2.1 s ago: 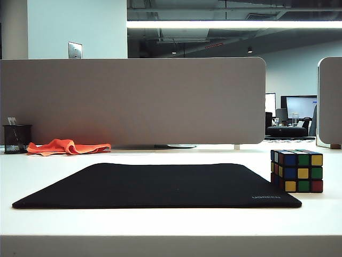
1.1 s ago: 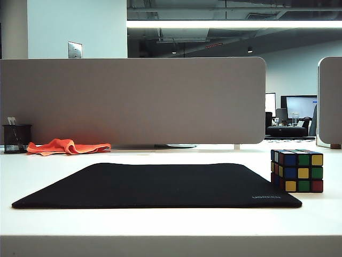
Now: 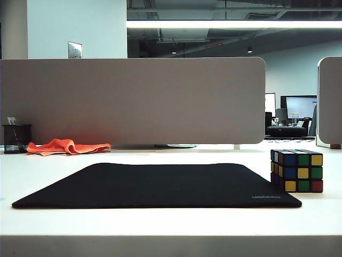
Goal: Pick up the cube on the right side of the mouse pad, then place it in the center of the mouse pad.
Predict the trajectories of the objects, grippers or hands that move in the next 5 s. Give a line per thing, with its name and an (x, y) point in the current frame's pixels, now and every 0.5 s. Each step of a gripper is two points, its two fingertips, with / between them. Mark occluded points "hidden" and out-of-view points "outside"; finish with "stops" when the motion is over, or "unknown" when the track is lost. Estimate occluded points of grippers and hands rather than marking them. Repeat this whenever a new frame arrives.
Rubik's cube: (297, 171) (297, 171) (297, 171) (297, 171) (297, 171) (299, 171) (299, 171) (295, 157) (259, 120) (204, 89) (176, 144)
left gripper: outside (21, 4)/(39, 0) (18, 16)/(36, 5) (17, 27)/(36, 11) (19, 26)/(38, 8) (23, 25)/(41, 7) (24, 25)/(42, 6) (24, 25)/(42, 6) (23, 23)/(41, 6) (21, 21)/(39, 7) (20, 25)/(38, 10)
right gripper: outside (293, 19)/(322, 23) (271, 77)/(316, 78) (268, 132)/(315, 128) (272, 165)/(321, 161) (272, 164)/(323, 164) (274, 165)/(319, 164) (272, 154)/(311, 150) (239, 116)/(274, 113) (188, 83)/(219, 84) (159, 139)/(189, 137)

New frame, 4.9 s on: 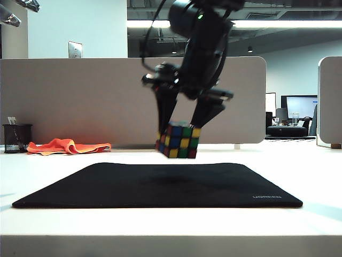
Rubik's cube: (178, 140) (162, 164) stops
right gripper: (161, 136)/(191, 134) (145, 156)/(177, 152) (191, 76)/(193, 76) outside (316, 22)/(318, 22) outside outside outside outside outside outside

